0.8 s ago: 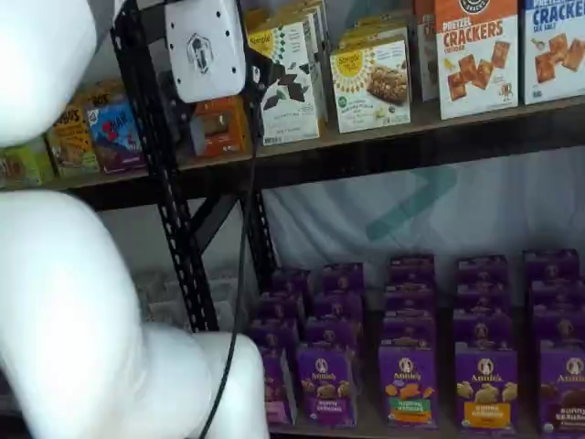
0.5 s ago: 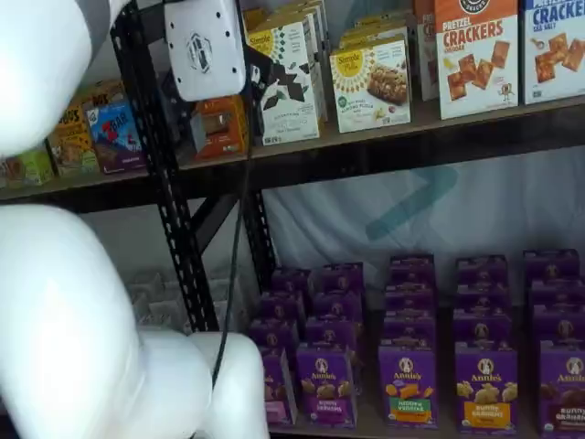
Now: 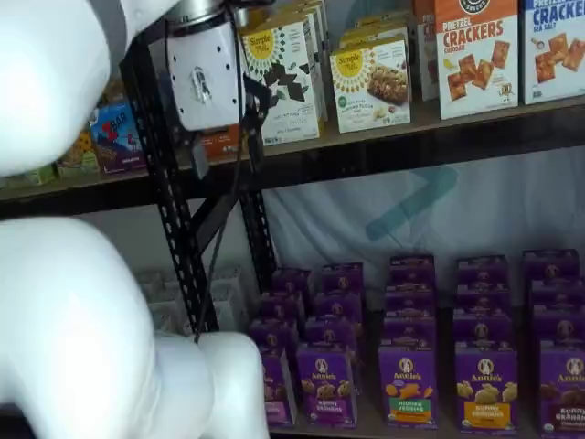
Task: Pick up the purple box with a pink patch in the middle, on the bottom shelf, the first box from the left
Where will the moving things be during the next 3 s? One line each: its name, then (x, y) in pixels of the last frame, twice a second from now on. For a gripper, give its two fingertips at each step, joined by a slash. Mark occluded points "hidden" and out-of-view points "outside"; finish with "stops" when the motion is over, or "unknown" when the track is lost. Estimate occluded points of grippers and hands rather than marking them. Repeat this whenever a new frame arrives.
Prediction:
white gripper with black fingers: (202, 178)/(257, 171) (212, 227)/(261, 222) (221, 276)/(266, 273) (228, 326)/(269, 324) (234, 371)/(271, 369) (237, 394)/(273, 391) (239, 400)/(273, 397)

